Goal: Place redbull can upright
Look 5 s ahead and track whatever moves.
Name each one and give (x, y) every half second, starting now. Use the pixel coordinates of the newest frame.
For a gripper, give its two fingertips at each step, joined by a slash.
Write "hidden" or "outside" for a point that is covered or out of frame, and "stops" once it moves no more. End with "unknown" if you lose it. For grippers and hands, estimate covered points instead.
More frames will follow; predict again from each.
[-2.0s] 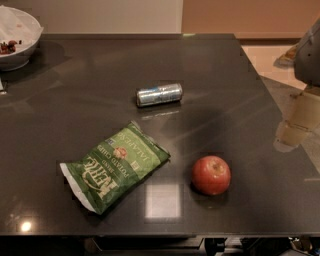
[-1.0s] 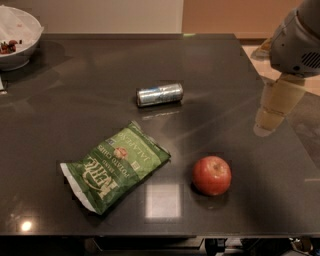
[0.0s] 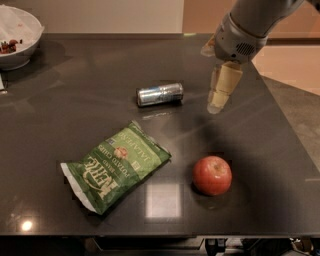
silver and blue Red Bull can: (159, 95) (159, 95) (159, 95) (159, 95) (159, 95) (159, 95) (160, 94) (161, 89) (162, 80) (162, 77) (166, 78)
robot gripper with tan fingers: (213, 110)/(203, 53) (200, 109)/(189, 57) (187, 109)/(174, 62) (177, 109)/(164, 66) (174, 111)/(162, 71) (171, 108)/(164, 80) (170, 103)/(166, 86) (174, 95)/(168, 80) (178, 82)/(166, 70) (178, 78)/(165, 68) (181, 76)/(163, 68)

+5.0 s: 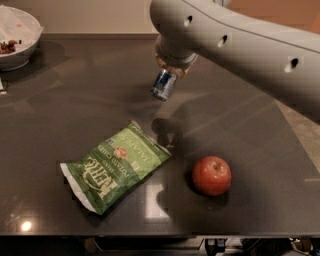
silver and blue Red Bull can: (166, 78) (163, 78) (164, 77) (165, 75) (163, 72) (158, 73) (155, 76) (153, 79) (152, 78) stops
robot gripper with tan fingers: (181, 76)/(163, 68) (178, 75)/(160, 66) (177, 74)/(159, 65) (170, 68)/(161, 61) (157, 63)/(167, 56) (150, 65)/(162, 57) (147, 69)/(159, 61) (143, 72)/(157, 63) (142, 73)/(157, 63) stops

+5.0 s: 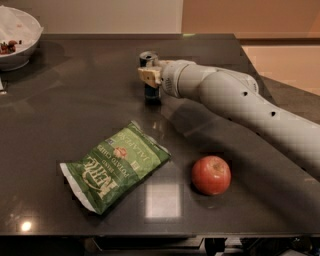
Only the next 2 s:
robot gripper with tan fingers: (141, 74)/(157, 63) (141, 76)/(157, 65) (142, 77)/(158, 67) (135, 80)/(159, 66) (125, 87)/(166, 63)

